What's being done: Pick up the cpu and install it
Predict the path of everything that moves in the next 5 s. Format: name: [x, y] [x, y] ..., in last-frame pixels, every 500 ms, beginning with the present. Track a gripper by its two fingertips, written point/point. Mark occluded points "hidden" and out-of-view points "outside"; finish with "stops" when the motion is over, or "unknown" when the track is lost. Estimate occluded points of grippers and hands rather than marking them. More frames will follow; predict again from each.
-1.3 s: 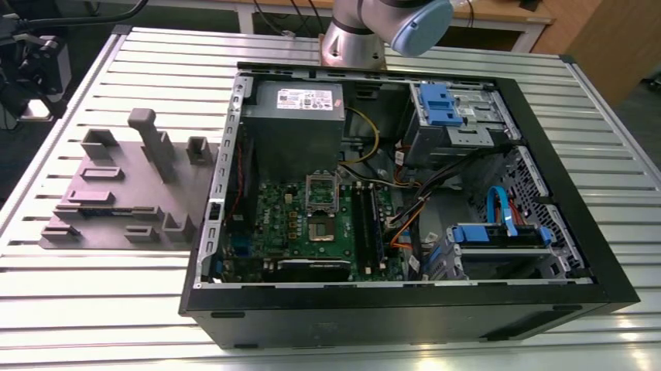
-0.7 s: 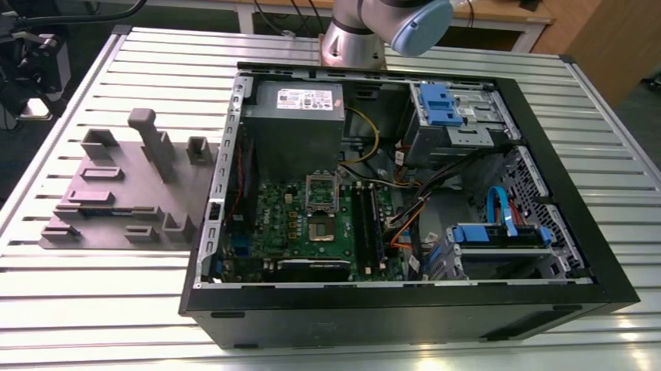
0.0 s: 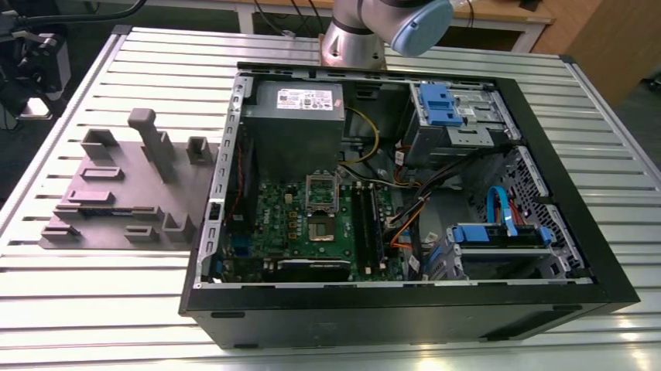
small square CPU chip: [34, 117] [33, 116] [32, 115] [31, 114] [30, 112] [29, 111] [27, 110] [26, 108] stops
gripper: [59, 116]/[26, 116] [58, 115]/[25, 115] [57, 114]/[23, 113] [57, 113]/[23, 112] [55, 112]/[21, 111] [55, 111]/[20, 110] [53, 108]/[18, 108] stops

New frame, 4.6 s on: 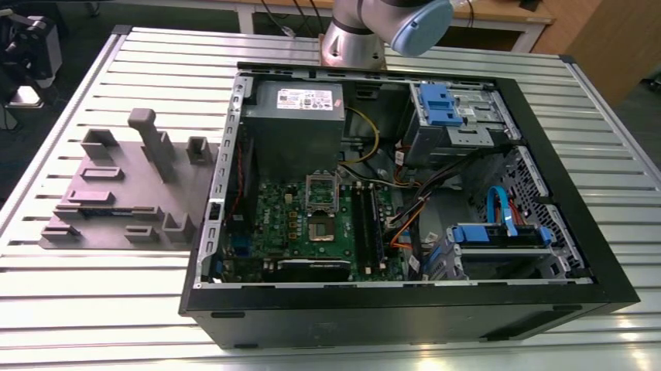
small square CPU chip: [24, 105] [23, 104] [22, 103] [21, 101] [19, 99] [16, 95] [13, 91] [10, 88] [8, 84] [5, 80] [3, 78]
gripper: [50, 105]/[16, 104] [50, 104]/[15, 103] [49, 103]/[14, 102] [48, 102]/[13, 101] [46, 99]/[10, 98] [42, 95]/[7, 94] [39, 91]/[3, 90] [37, 87]/outside [34, 84]/outside [32, 80]/outside [30, 78]/outside

